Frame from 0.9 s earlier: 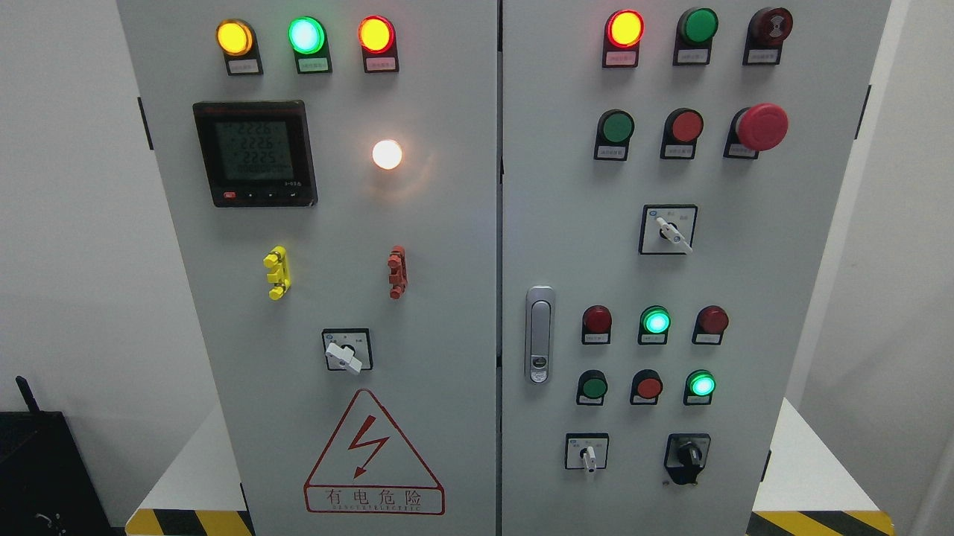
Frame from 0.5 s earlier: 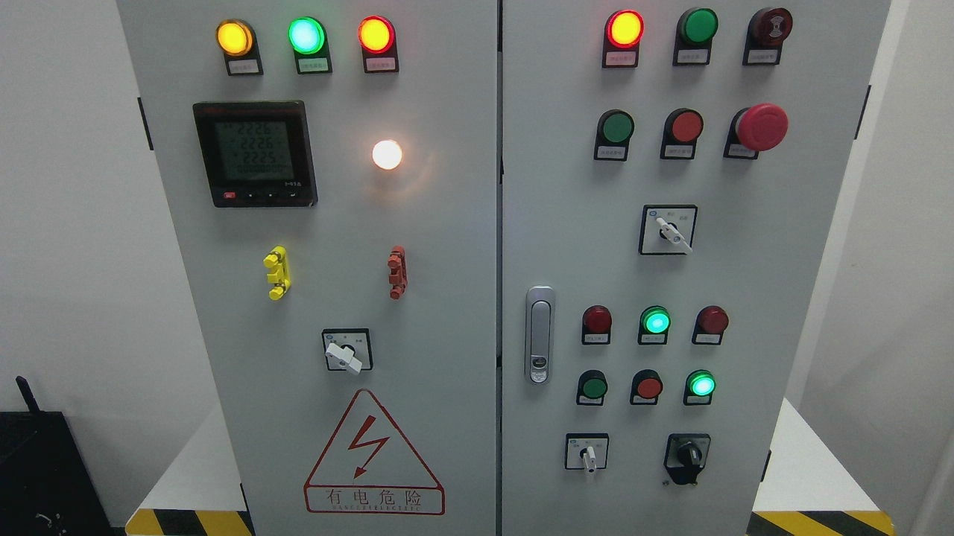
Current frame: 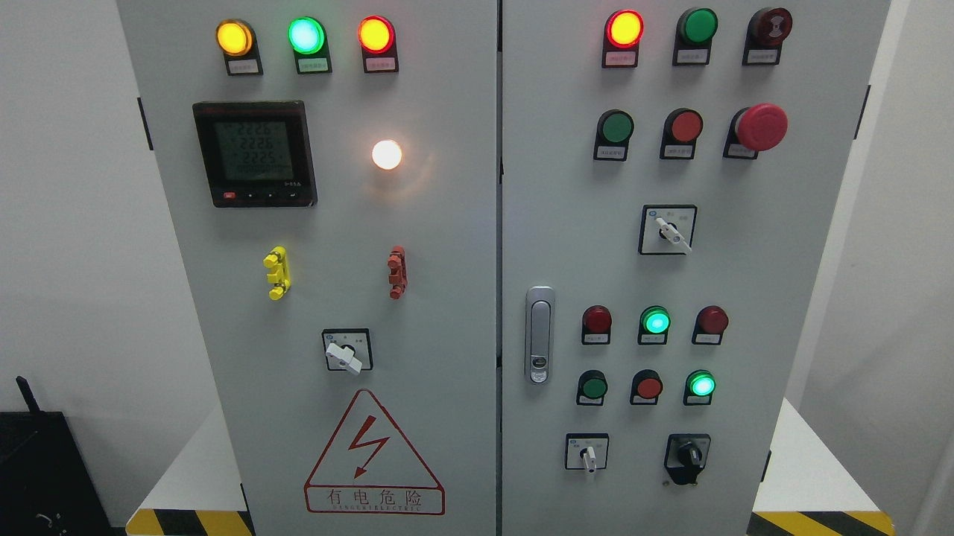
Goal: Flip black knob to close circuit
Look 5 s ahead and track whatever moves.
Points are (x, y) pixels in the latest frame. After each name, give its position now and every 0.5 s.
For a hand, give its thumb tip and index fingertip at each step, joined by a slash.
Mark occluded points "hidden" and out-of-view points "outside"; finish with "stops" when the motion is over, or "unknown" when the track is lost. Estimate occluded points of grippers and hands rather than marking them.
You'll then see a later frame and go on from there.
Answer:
grey robot hand: outside outside outside outside (671, 508)/(733, 497) (662, 493)/(725, 486) (666, 488)/(727, 482) (670, 484)/(729, 478) (674, 480)/(733, 474) (680, 478)/(740, 472) (683, 476)/(745, 470)

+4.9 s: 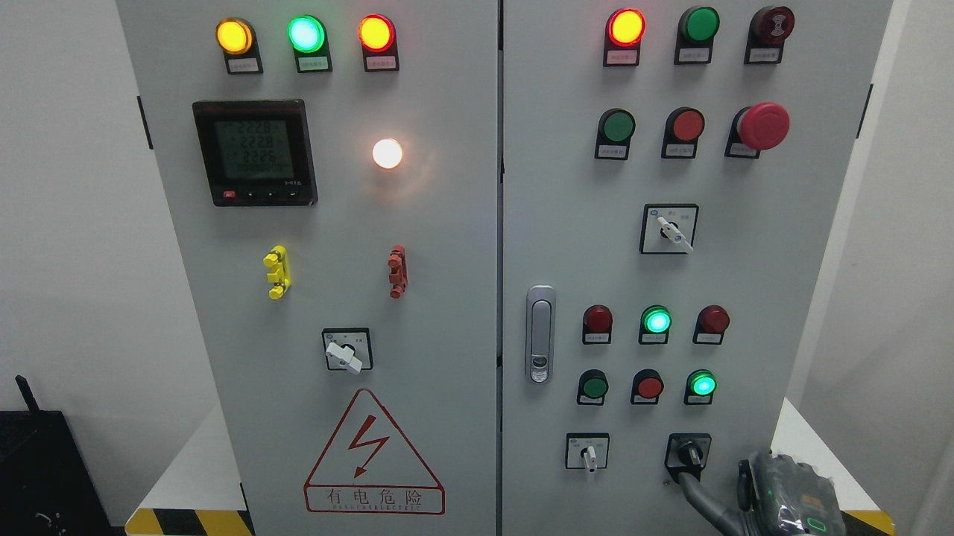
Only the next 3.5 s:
grey robot hand: (683, 476)/(745, 471) (686, 476)/(747, 469) (696, 478)/(757, 472) (681, 496)/(739, 488) (665, 513)/(720, 505) outside outside outside

